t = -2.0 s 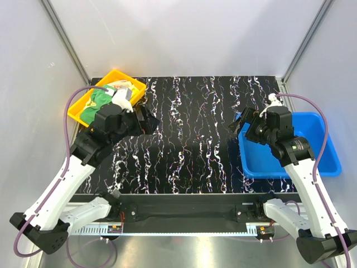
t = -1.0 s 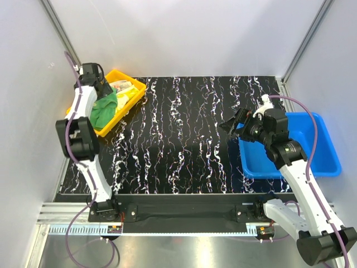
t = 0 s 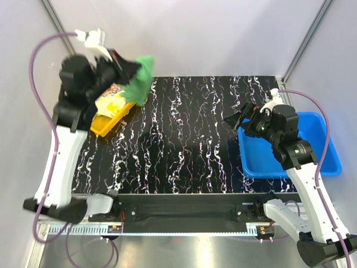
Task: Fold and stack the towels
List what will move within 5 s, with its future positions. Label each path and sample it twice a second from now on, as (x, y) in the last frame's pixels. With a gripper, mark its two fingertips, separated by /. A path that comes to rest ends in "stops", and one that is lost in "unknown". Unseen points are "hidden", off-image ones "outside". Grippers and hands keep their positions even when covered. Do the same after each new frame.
green towel: (138, 82) (179, 152) (180, 153) (180, 153) (180, 153) (176, 137) (179, 135) (187, 96) (194, 116) (196, 145) (194, 140)
robot's left gripper: (141, 64)/(141, 64) (155, 165)/(162, 163) (158, 128)/(168, 125) (165, 134)/(173, 131) (175, 133)/(175, 133) (159, 118)/(159, 118) (155, 119)/(155, 119) (144, 48)/(144, 48) (145, 84)/(145, 84) (141, 85)/(141, 85) (159, 72)/(159, 72)
robot's right gripper: (225, 119)/(240, 123) (223, 123)/(235, 127) (195, 115)/(202, 115) (180, 116)/(187, 115) (182, 117)/(182, 117) (203, 106)/(203, 106) (212, 112)/(212, 112) (228, 47)/(228, 47) (241, 91)/(241, 91) (253, 91)/(253, 91) (219, 72)/(219, 72)

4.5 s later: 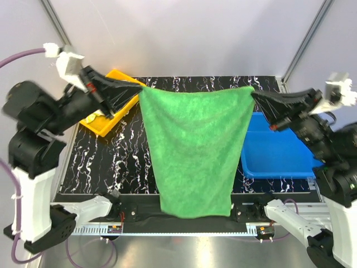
green towel: (196, 146) (193, 139) (191, 132) (189, 125) (190, 133) (190, 137) (190, 139) stops
robot's left gripper: (143, 83)/(143, 83) (158, 73)/(158, 73) (158, 74)/(158, 74) (158, 85)/(158, 85) (159, 99)/(159, 99) (160, 119)/(160, 119) (161, 137)/(161, 137) (162, 143)/(162, 143) (158, 151)/(165, 152) (159, 150)/(167, 150) (166, 146)/(172, 146)
robot's right gripper: (252, 88)/(252, 88) (219, 72)/(219, 72) (210, 76)/(210, 76) (216, 83)/(216, 83) (220, 97)/(220, 97) (219, 112)/(219, 112) (219, 127)/(219, 127) (219, 131)/(219, 131) (222, 138)/(225, 137) (208, 128)/(210, 127) (210, 140)/(211, 140)

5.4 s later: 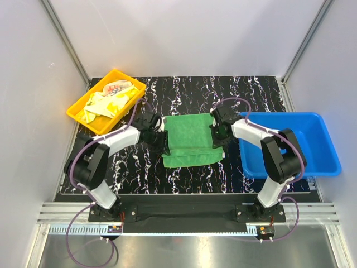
green towel: (191, 141) (191, 141) (190, 141) (189, 141) (188, 142) (185, 143) stops
robot's left gripper: (165, 155)/(170, 154) (163, 157)/(168, 157) (155, 160)/(163, 159) (154, 163)/(162, 161) (160, 161)/(161, 161) (154, 163)/(154, 163) (149, 164)/(154, 163) (151, 163)/(156, 162) (154, 162)/(154, 162) stops
robot's right gripper: (214, 147)/(214, 147) (216, 152)/(216, 152) (213, 160)/(214, 160) (210, 164)/(211, 164) (211, 160)/(213, 160) (212, 160)/(214, 160) (215, 161)/(217, 161) stops

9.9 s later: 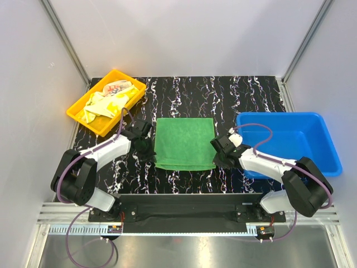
green towel: (185, 145) (185, 145) (185, 145) (185, 145) (185, 145) (186, 148) (186, 149) (186, 154) stops
robot's left gripper: (155, 161)/(155, 161) (156, 160)/(156, 160) (156, 160)/(156, 160) (156, 155)/(156, 155) (156, 151)/(156, 151) (153, 168)/(153, 168) (154, 163)/(154, 163) (150, 175)/(152, 175) (151, 135)/(162, 134) (149, 128)/(158, 129) (153, 126)/(161, 128)
robot's right gripper: (217, 163)/(217, 163) (216, 162)/(216, 162) (217, 160)/(217, 160) (216, 155)/(216, 155) (217, 148)/(217, 148) (221, 168)/(221, 168) (218, 163)/(218, 163) (220, 174)/(220, 174) (207, 147)/(213, 148) (206, 128)/(212, 127) (211, 129)/(215, 128)

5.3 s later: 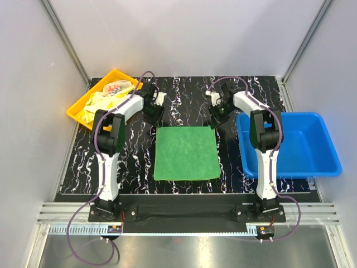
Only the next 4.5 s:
green towel: (186, 154) (186, 154) (186, 154) (186, 149) (187, 140) (187, 118) (187, 119) (184, 137) (182, 128) (183, 124)
robot's left gripper: (154, 125)/(160, 127) (156, 125)/(160, 127) (159, 127)/(159, 127) (158, 126)/(158, 126) (156, 114)/(156, 114) (155, 93)/(155, 93) (151, 96)/(151, 96) (153, 108)/(153, 108) (154, 102)/(154, 102) (155, 103)/(155, 103)
robot's right gripper: (212, 128)/(214, 128) (212, 128)/(213, 128) (213, 128)/(213, 128) (212, 127)/(212, 127) (215, 116)/(215, 116) (219, 90)/(219, 90) (226, 102)/(226, 102) (216, 115)/(216, 115) (210, 103)/(210, 103) (211, 100)/(211, 100)

